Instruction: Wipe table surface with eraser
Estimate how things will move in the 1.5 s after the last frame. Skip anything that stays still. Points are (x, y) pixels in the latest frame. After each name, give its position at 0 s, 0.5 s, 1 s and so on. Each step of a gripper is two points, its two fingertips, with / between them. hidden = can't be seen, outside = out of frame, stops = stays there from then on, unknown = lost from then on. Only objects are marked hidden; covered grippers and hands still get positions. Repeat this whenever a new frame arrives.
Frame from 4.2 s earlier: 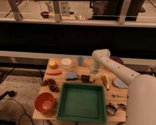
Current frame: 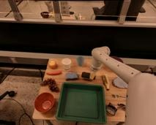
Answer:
robot's right gripper: (91, 74)/(91, 74) (91, 74)/(91, 74) (91, 74)/(91, 74) (90, 78)/(91, 71)

